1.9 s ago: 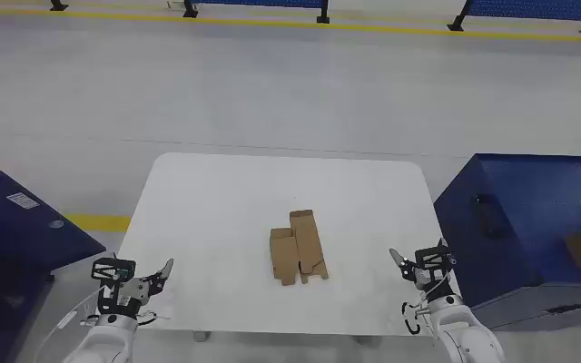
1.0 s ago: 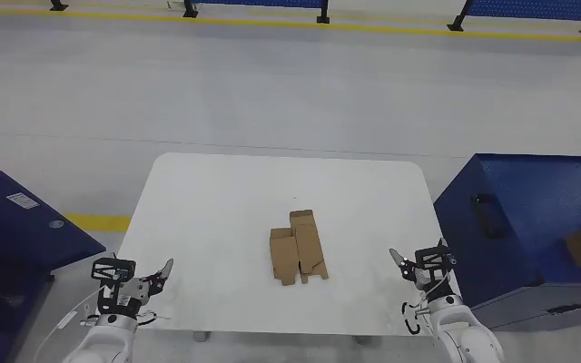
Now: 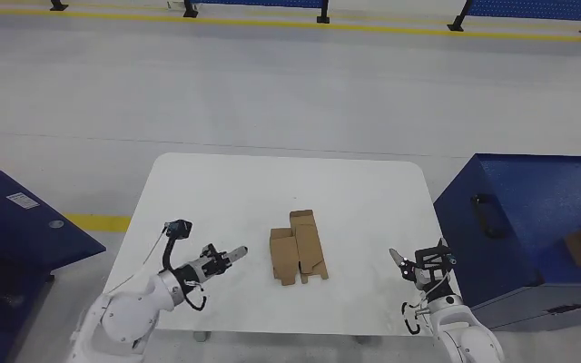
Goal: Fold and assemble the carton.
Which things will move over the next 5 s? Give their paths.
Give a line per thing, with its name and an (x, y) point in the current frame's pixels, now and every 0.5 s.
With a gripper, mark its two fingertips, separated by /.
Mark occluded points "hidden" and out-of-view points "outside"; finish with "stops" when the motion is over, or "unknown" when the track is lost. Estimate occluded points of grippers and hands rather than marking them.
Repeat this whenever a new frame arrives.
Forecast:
brown cardboard carton: (299, 249) (299, 249) (299, 247) (299, 245) (297, 245) (289, 250) (289, 250) (288, 250) (283, 247) (283, 238) (297, 221)
robot's left gripper: (220, 249)/(247, 247) (266, 259)/(286, 254) (269, 258)/(291, 252) (277, 255)/(290, 249) (280, 242)/(280, 242) (266, 256)/(266, 256) (266, 256)/(266, 256) (267, 255)/(267, 255) (257, 250)/(257, 250) (245, 245)/(239, 240) (216, 240)/(201, 227)
robot's right gripper: (387, 250)/(440, 240) (387, 250)/(440, 240) (387, 250)/(440, 240) (387, 250)/(440, 240) (392, 243)/(443, 238) (387, 236)/(425, 235) (370, 243)/(399, 244) (339, 246)/(337, 276) (305, 239)/(303, 255) (297, 234)/(297, 234) (317, 219)/(316, 219)

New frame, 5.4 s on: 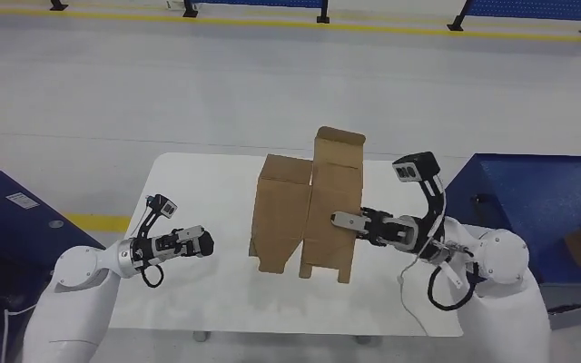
brown cardboard carton: (309, 207) (327, 212) (345, 217) (363, 213) (413, 169) (455, 178) (439, 233) (462, 213) (485, 193) (453, 204) (383, 234)
robot's right gripper: (330, 216)/(330, 215) (336, 261)/(335, 260) (373, 218)/(371, 218) (370, 229)/(370, 230) (409, 199)/(410, 200) (473, 181)/(471, 182) (402, 251)/(400, 250) (400, 240)/(399, 239) (481, 211)/(481, 209) (475, 160)/(477, 159) (387, 230)/(388, 230)

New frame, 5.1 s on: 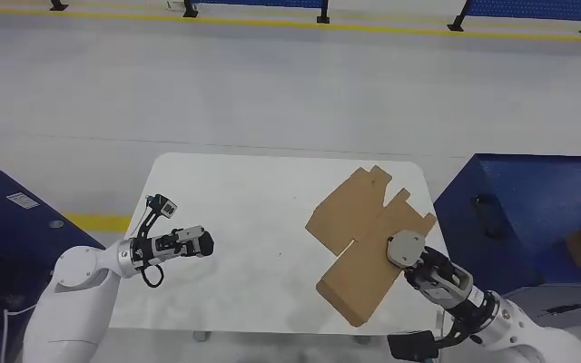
brown cardboard carton: (369, 240) (448, 233) (468, 229) (390, 270) (384, 273) (435, 217) (433, 196) (405, 213) (458, 192) (457, 226) (368, 241)
robot's right gripper: (385, 238)/(386, 238) (452, 219)/(453, 218) (451, 245)/(452, 244) (414, 289)/(413, 288) (407, 276)/(406, 275) (430, 262)/(428, 262) (429, 207)/(428, 208) (394, 240)/(394, 241) (480, 194)/(479, 195) (453, 242)/(451, 242) (390, 247)/(389, 247)

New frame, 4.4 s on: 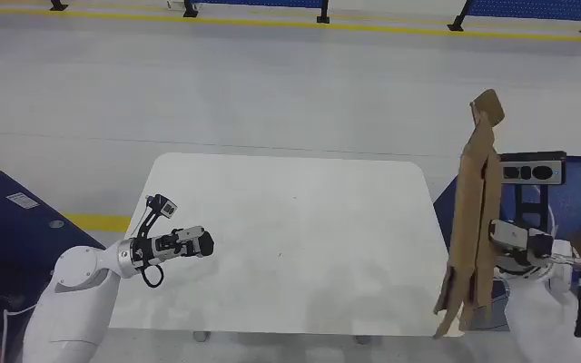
brown cardboard carton: (475, 222) (386, 238) (434, 198) (471, 190) (432, 178) (354, 229) (358, 221) (375, 225) (365, 232) (349, 238) (335, 242)
robot's right gripper: (491, 227)/(489, 226) (390, 247)/(389, 247) (460, 210)/(459, 209) (455, 224)/(455, 222) (442, 186)/(442, 185) (359, 222)/(360, 221) (367, 224)/(368, 224) (395, 239)/(395, 238) (360, 272)/(360, 272) (356, 265)/(356, 265) (346, 245)/(346, 245)

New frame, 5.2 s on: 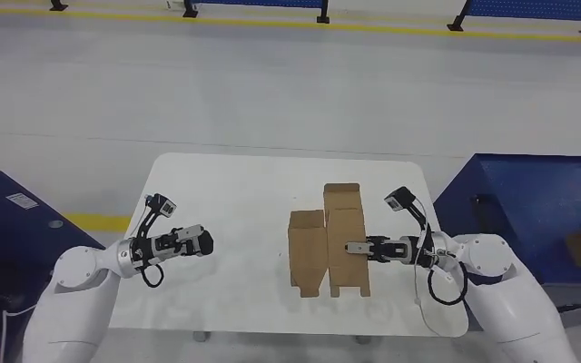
brown cardboard carton: (330, 243) (312, 242) (303, 244) (297, 251) (296, 258) (306, 277) (310, 267) (315, 251) (320, 236) (322, 224) (321, 229)
robot's left gripper: (215, 238)/(200, 226) (258, 244)/(256, 240) (276, 247)/(275, 245) (281, 247)/(281, 247) (282, 258)/(282, 258) (292, 274)/(292, 275) (289, 265)/(289, 271) (275, 251)/(270, 265) (280, 238)/(301, 280) (277, 219)/(313, 265) (285, 218)/(321, 269)
robot's right gripper: (344, 245)/(344, 245) (325, 244)/(325, 244) (318, 245)/(318, 245) (312, 249)/(312, 249) (378, 212)/(348, 234) (344, 220)/(327, 237) (330, 226)/(330, 226) (347, 208)/(346, 208) (351, 199)/(351, 199) (343, 203)/(343, 203) (342, 203)/(342, 203)

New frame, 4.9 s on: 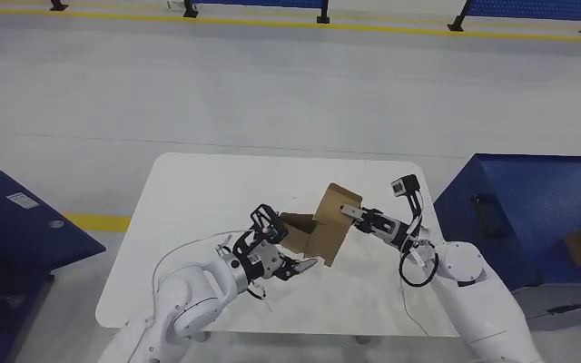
brown cardboard carton: (320, 229) (328, 232) (331, 234) (334, 235) (337, 236) (338, 238) (340, 240) (340, 239) (341, 237) (341, 233) (340, 224)
robot's left gripper: (280, 215)/(318, 263) (304, 236)/(336, 298) (324, 243)/(354, 310) (324, 242)/(354, 308) (324, 241)/(354, 307) (324, 242)/(354, 308) (330, 246)/(359, 314) (329, 245)/(359, 312) (321, 245)/(351, 311) (321, 247)/(350, 312) (304, 238)/(334, 302)
robot's right gripper: (341, 205)/(340, 205) (342, 202)/(342, 202) (336, 207)/(336, 207) (342, 207)/(342, 207) (340, 208)/(340, 208) (342, 208)/(342, 208) (339, 213)/(338, 213) (337, 217)/(337, 217) (350, 207)/(349, 207) (349, 207)/(349, 207) (353, 194)/(352, 194)

